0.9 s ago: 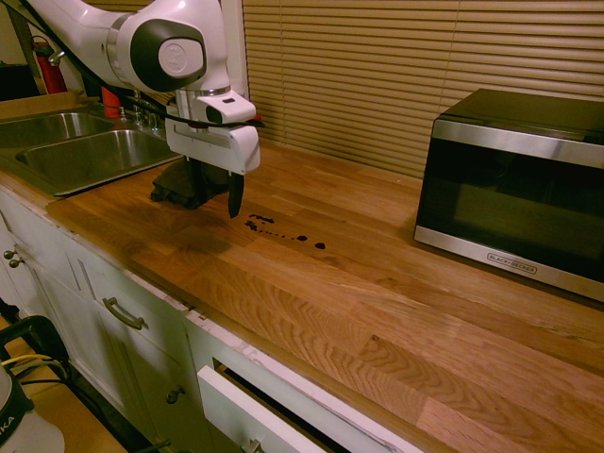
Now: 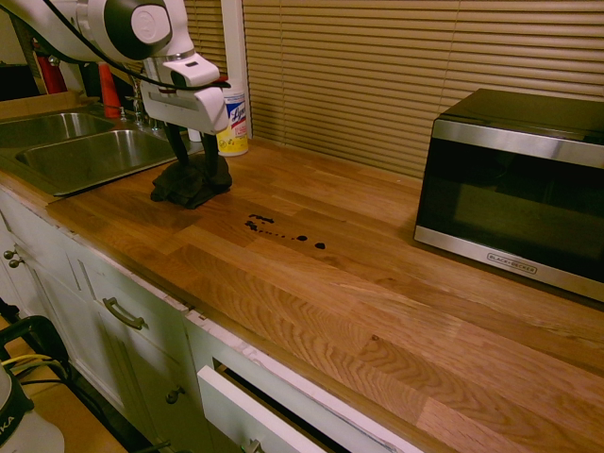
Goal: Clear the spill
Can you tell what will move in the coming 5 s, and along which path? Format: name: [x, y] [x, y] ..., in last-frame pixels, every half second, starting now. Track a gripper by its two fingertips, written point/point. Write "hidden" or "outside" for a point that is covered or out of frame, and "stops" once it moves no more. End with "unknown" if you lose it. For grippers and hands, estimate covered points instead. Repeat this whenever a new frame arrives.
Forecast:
dark cloth: [192, 182] [192, 182] [192, 182] [192, 182] [192, 182] [192, 182] [199, 186] [215, 195] [237, 207] [268, 219] [286, 226]
gripper: [213, 169]/[187, 160] [195, 155]/[170, 149] [197, 163]/[174, 158] [199, 169]/[176, 164] [195, 171]/[180, 168] [196, 171]/[188, 170] [205, 174]/[200, 174] [225, 185]/[220, 185] [250, 200]/[245, 198] [281, 219]/[277, 217] [297, 229]/[292, 226]

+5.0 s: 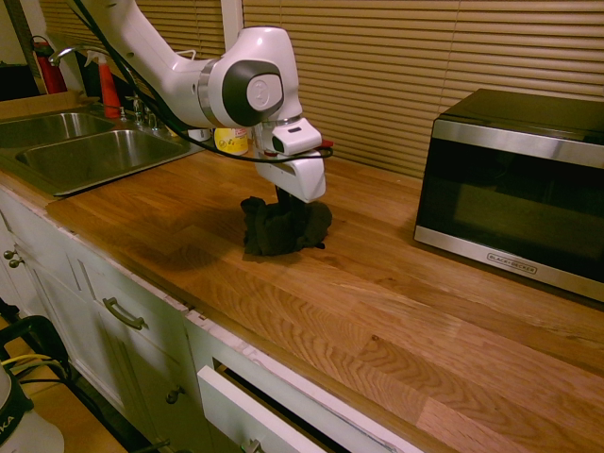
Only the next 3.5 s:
dark cloth: [286, 226] [276, 223] [266, 219] [239, 206] [201, 185] [182, 176] stops
gripper: [297, 229]/[292, 226] [297, 229]/[292, 226] [296, 226]/[292, 223] [218, 182]/[214, 180] [198, 166]/[194, 165] [183, 156]/[179, 155] [182, 158]/[178, 158] [186, 148]/[176, 147]

